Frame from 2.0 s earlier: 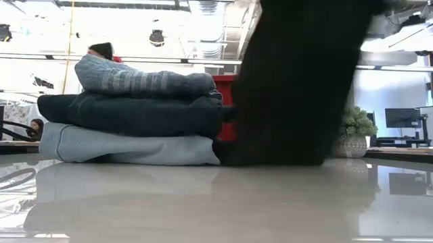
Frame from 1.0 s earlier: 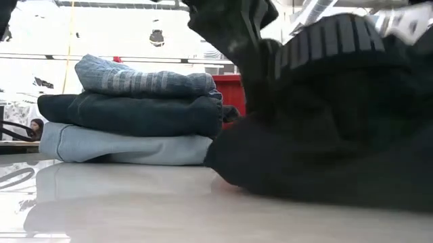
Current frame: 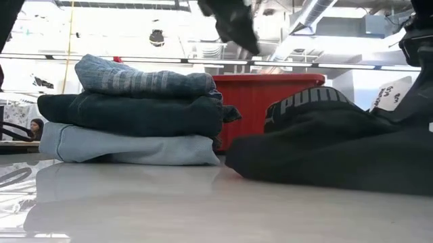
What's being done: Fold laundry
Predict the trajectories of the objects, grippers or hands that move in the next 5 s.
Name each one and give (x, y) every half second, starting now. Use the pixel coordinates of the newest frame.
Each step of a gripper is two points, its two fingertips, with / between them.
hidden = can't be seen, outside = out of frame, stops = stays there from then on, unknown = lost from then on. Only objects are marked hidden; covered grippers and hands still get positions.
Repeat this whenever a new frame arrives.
black Puma shorts: (345, 145) (348, 147) (347, 153) (345, 157) (343, 159) (343, 160) (340, 159) (340, 159) (300, 137) (230, 101) (161, 65)
robot's left gripper: (250, 58)/(248, 51) (278, 74)/(273, 59) (292, 93)/(294, 85) (281, 136)/(285, 134) (282, 134)/(286, 133) (283, 132)/(288, 132) (279, 119)/(285, 118) (234, 22)/(240, 17) outside outside outside
robot's right gripper: (390, 124)/(391, 126) (387, 115)/(395, 126) (389, 48)/(388, 63) (346, 88)/(342, 101) (321, 115)/(322, 127) (322, 138)/(324, 146) (337, 188)/(337, 183) (344, 193)/(344, 192) (328, 123)/(328, 125) outside outside

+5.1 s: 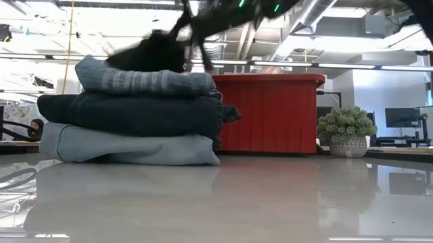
black Puma shorts: (147, 57) (154, 64) (157, 65) (158, 65) (158, 65) (158, 65) (158, 65) (158, 65) (158, 65) (157, 65) (151, 67)
robot's left gripper: outside outside (120, 27)/(123, 25) (142, 31)/(147, 26) (107, 39)/(113, 33) (83, 71)/(93, 59) (71, 89)/(83, 65) (69, 111)/(80, 83) (77, 97)/(81, 65) (79, 106)/(85, 76) (86, 120)/(99, 97)
robot's right gripper: (164, 9)/(165, 12) (166, 56)/(168, 58) (166, 57)/(181, 74) (204, 49)/(223, 67) (236, 58)/(249, 83) (245, 79)/(256, 107) (236, 81)/(246, 110) (237, 86)/(248, 114) (230, 88)/(241, 118) (210, 98)/(219, 130) (181, 110)/(190, 141)

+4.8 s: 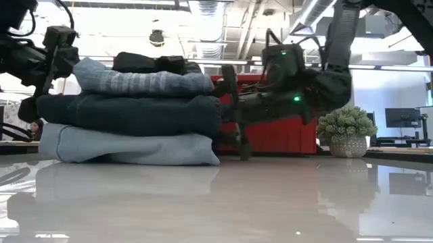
black Puma shorts: (156, 65) (145, 70) (145, 75) (156, 67) (163, 57) (165, 57) (162, 59) stops
blue striped folded garment: (143, 81) (134, 88) (137, 95) (147, 87) (152, 75) (152, 73) (149, 76) (152, 75) (153, 76) (154, 78) (154, 80)
dark blue folded jeans: (132, 115) (122, 117) (125, 119) (136, 114) (142, 106) (141, 109) (141, 111) stops
light blue folded jeans: (128, 146) (116, 147) (118, 147) (129, 146) (133, 145) stops
robot's left gripper: (89, 107)/(98, 81) (90, 133)/(104, 110) (101, 144)/(111, 131) (118, 129)/(122, 123) (143, 83)/(146, 76) (124, 110)/(135, 94) (95, 114)/(110, 90) (92, 83)/(99, 52) (95, 85)/(103, 56) (104, 103)/(116, 79) (107, 111)/(121, 88)
robot's right gripper: (195, 107)/(204, 139) (171, 122)/(184, 152) (171, 138)/(177, 150) (172, 123)/(177, 132) (181, 90)/(186, 99) (179, 107)/(188, 122) (180, 106)/(197, 135) (186, 95)/(201, 123) (188, 100)/(204, 127) (190, 103)/(206, 130) (210, 89)/(227, 113)

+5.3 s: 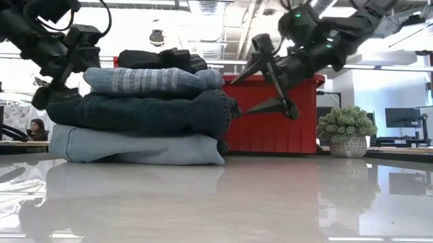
black Puma shorts: (162, 62) (163, 61) (163, 61) (164, 68) (165, 75) (165, 80) (163, 82) (160, 85) (154, 88) (150, 88) (148, 88)
blue striped folded garment: (154, 81) (154, 80) (154, 80) (154, 83) (154, 86) (153, 88) (151, 90) (148, 93) (142, 97) (138, 99) (136, 99)
dark blue folded jeans: (143, 113) (143, 113) (143, 113) (143, 113) (143, 113) (142, 113) (140, 113) (136, 115) (131, 119) (128, 121) (126, 122)
light blue folded jeans: (135, 146) (135, 146) (135, 146) (135, 146) (135, 146) (135, 146) (134, 146) (131, 146) (126, 146) (122, 146) (120, 146)
robot's left gripper: (103, 111)/(116, 87) (78, 81)/(90, 50) (133, 25)/outside (168, 50)/(173, 40) (174, 101)/(176, 101) (169, 116)/(170, 118) (166, 121)/(166, 125) (164, 121)/(164, 126) (162, 121)/(163, 128) (157, 80)/(162, 75) (99, 76)/(116, 61)
robot's right gripper: (227, 83)/(242, 111) (224, 94)/(240, 129) (222, 99)/(237, 140) (202, 89)/(216, 131) (202, 90)/(214, 129) (203, 75)/(208, 114) (201, 85)/(207, 121) (196, 82)/(201, 118) (183, 105)/(197, 136) (175, 140)/(193, 163) (173, 143)/(191, 166)

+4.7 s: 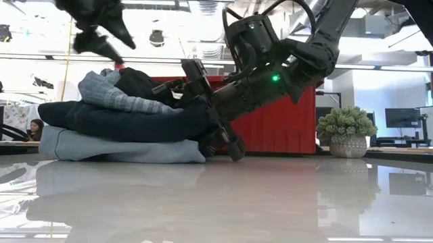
light blue folded jeans: (121, 146) (120, 146) (115, 146) (114, 146) (114, 146) (114, 146) (114, 147) (112, 149) (115, 149) (117, 149) (120, 150)
robot's left gripper: (138, 61)/(147, 48) (88, 91)/(108, 79) (100, 124)/(118, 111) (105, 140)/(123, 130) (91, 136)/(112, 131) (97, 146)/(117, 141) (95, 149)/(116, 144) (95, 153)/(117, 143) (95, 159)/(117, 146) (112, 158)/(122, 150) (116, 155)/(123, 148)
robot's right gripper: (174, 142)/(192, 166) (171, 143)/(189, 168) (165, 140)/(182, 168) (163, 138)/(179, 167) (162, 137)/(178, 167) (160, 135)/(176, 165) (159, 132)/(174, 162) (164, 120)/(183, 151) (181, 135)/(203, 159) (180, 133)/(203, 157) (177, 156)/(186, 166)

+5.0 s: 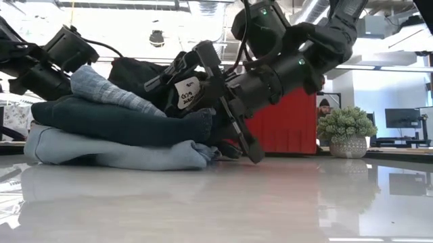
black Puma shorts: (154, 85) (162, 72) (169, 59) (175, 56) (177, 57) (177, 57) (178, 57) (180, 58) (192, 64) (191, 69) (190, 70)
blue striped folded garment: (135, 100) (145, 93) (156, 85) (163, 82) (165, 82) (166, 82) (166, 82) (167, 83) (172, 87) (168, 93) (166, 95)
dark blue folded jeans: (124, 122) (136, 118) (149, 113) (157, 111) (160, 110) (160, 110) (160, 110) (161, 111) (164, 115) (159, 117) (156, 118)
light blue folded jeans: (119, 150) (133, 149) (148, 148) (155, 148) (156, 148) (156, 148) (156, 148) (157, 149) (159, 149) (155, 149) (153, 148)
robot's left gripper: (117, 155)/(123, 148) (129, 142)/(134, 134) (155, 99)/(157, 94) (140, 120)/(143, 115) (118, 124)/(129, 106) (94, 146)/(109, 131) (106, 149)/(118, 131) (112, 152)/(122, 135) (115, 157)/(122, 147) (116, 154)/(116, 154) (122, 149)/(122, 149)
robot's right gripper: (177, 155)/(186, 167) (178, 133)/(186, 143) (187, 94)/(193, 104) (201, 108)/(209, 118) (195, 98)/(222, 134) (196, 100)/(222, 134) (196, 100)/(222, 134) (196, 99)/(222, 134) (221, 127)/(257, 155) (198, 141)/(226, 165) (212, 153)/(218, 157)

